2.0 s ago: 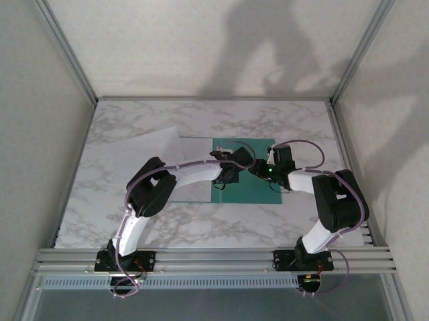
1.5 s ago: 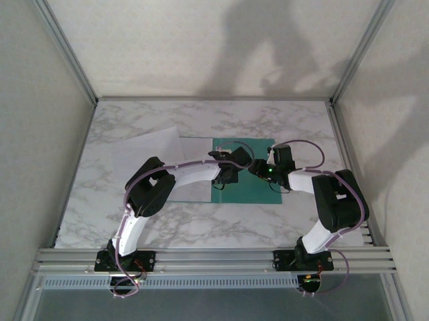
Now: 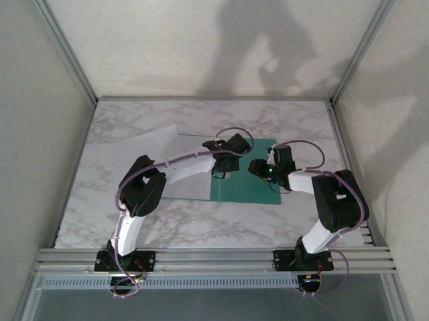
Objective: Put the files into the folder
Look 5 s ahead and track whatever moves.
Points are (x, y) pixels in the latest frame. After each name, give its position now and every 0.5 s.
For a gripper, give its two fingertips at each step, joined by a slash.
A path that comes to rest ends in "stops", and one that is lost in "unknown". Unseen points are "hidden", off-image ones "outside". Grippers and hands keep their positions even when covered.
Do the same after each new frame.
white paper sheet: (147, 153) (147, 153) (147, 153) (147, 153) (147, 153) (147, 153) (150, 153) (151, 153) (160, 153) (171, 153) (172, 154)
robot's left gripper: (226, 164)/(228, 164) (222, 154)/(229, 153) (214, 173)/(217, 173) (220, 160)/(222, 160) (218, 143)/(224, 143) (171, 143)/(184, 138) (126, 177)/(142, 164) (123, 178)/(139, 164) (138, 180)/(154, 168) (155, 172)/(174, 161) (152, 173)/(171, 164)

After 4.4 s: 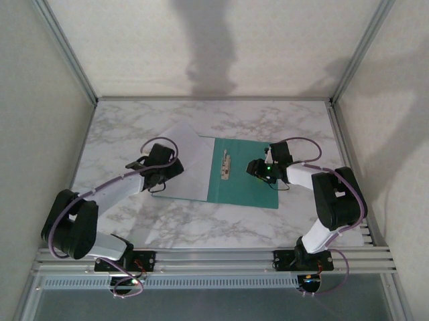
white paper sheet: (171, 153) (171, 153) (175, 156) (180, 159) (182, 162) stops
robot's left gripper: (157, 177)/(176, 167) (150, 173)/(169, 164) (156, 180)/(175, 171) (168, 187)/(185, 178) (160, 168)/(178, 157) (135, 162)/(154, 151) (144, 151)/(163, 144) (147, 154)/(166, 147) (153, 162)/(171, 155) (154, 170)/(172, 162) (148, 169)/(167, 160)
robot's right gripper: (248, 171)/(256, 176) (248, 171)/(256, 176) (248, 171)/(256, 176) (248, 171)/(255, 175) (245, 172)/(253, 176) (239, 168)/(249, 172) (218, 173)/(229, 178) (200, 175)/(211, 180) (194, 172)/(205, 177) (191, 169)/(203, 175) (191, 168)/(202, 174)

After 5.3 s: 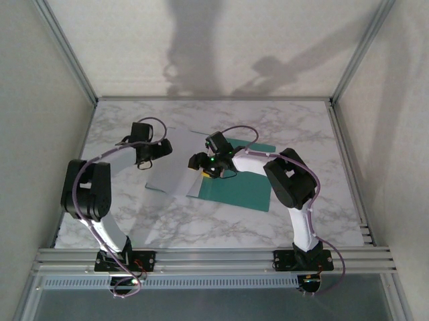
white paper sheet: (180, 162) (180, 161) (180, 160) (179, 158) (177, 155) (176, 152) (180, 138) (204, 128) (225, 145) (236, 166) (237, 167)
robot's left gripper: (148, 156)/(167, 149) (149, 159)/(168, 151) (149, 160)/(168, 151) (148, 162)/(166, 152) (148, 163)/(166, 153) (143, 149)/(162, 138) (133, 132)/(152, 120) (136, 133)/(154, 122) (140, 134)/(158, 124) (145, 137)/(163, 127) (154, 131)/(171, 121)
robot's right gripper: (190, 168)/(201, 173) (189, 165)/(200, 171) (186, 161)/(197, 167) (185, 159)/(195, 165) (186, 157)/(193, 161) (185, 152)/(186, 153) (188, 140)/(188, 140) (208, 130)/(208, 130) (237, 148)/(238, 148) (247, 164)/(247, 165) (248, 166)/(248, 166)

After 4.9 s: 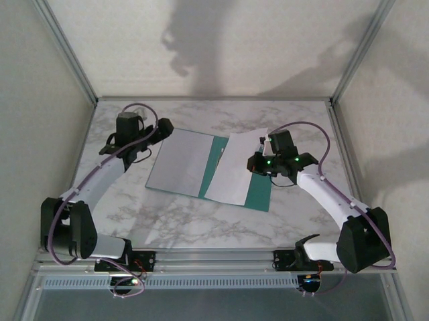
white paper sheet: (237, 167) (239, 166) (239, 171) (241, 172) (243, 174) (243, 172) (240, 170) (240, 168) (239, 164) (239, 166) (238, 168)
robot's left gripper: (152, 135)/(169, 125) (162, 129)/(179, 119) (165, 132)/(182, 122) (162, 132)/(179, 122) (161, 134)/(178, 124) (160, 135)/(178, 124) (160, 135)/(178, 125) (160, 136)/(178, 126) (161, 138)/(179, 128) stops
robot's right gripper: (248, 166)/(248, 166) (252, 165)/(252, 166) (251, 169)/(251, 169) (254, 171)/(254, 171) (257, 174)/(257, 174) (255, 172)/(255, 172) (255, 171)/(255, 171) (254, 169)/(254, 169) (252, 163)/(252, 163) stops

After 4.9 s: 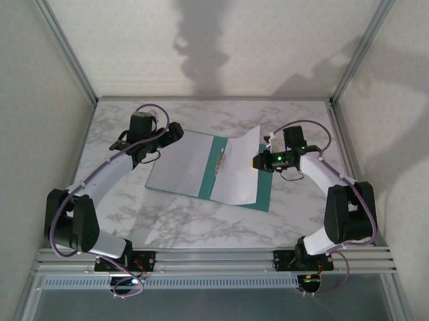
white paper sheet: (238, 167) (241, 171) (242, 171) stops
robot's left gripper: (160, 140)/(179, 130) (161, 139)/(179, 130) (160, 140)/(179, 131) (160, 140)/(179, 131) (160, 140)/(179, 131) (160, 140)/(179, 131) (160, 140)/(179, 131) (160, 141)/(179, 131) (161, 140)/(181, 132) (190, 128)/(209, 125) (210, 129)/(226, 131)
robot's right gripper: (251, 165)/(252, 166) (250, 164)/(257, 167) (253, 166)/(260, 169) (255, 165)/(262, 168) (255, 169)/(261, 172) (257, 169)/(263, 172) (257, 168)/(265, 172) (260, 168)/(269, 172) (268, 164)/(279, 168) (266, 163)/(276, 168) (262, 164)/(271, 168)

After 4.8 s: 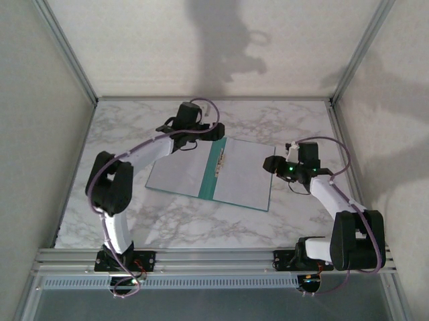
robot's left gripper: (203, 129)/(222, 130) (216, 136)/(230, 138) (219, 144)/(231, 146) (222, 146)/(233, 149) (224, 147)/(234, 150) (225, 149)/(235, 152) (226, 149)/(235, 152) (225, 150)/(235, 153) (223, 152)/(232, 156) (175, 139)/(189, 135) (158, 167)/(173, 160)
robot's right gripper: (264, 164)/(273, 169) (259, 165)/(268, 168) (255, 165)/(263, 168) (254, 167)/(262, 169) (253, 168)/(261, 170) (253, 168)/(261, 170) (253, 168)/(261, 171) (253, 168)/(261, 171) (253, 169)/(261, 172) (253, 166)/(262, 168) (255, 163)/(263, 166)

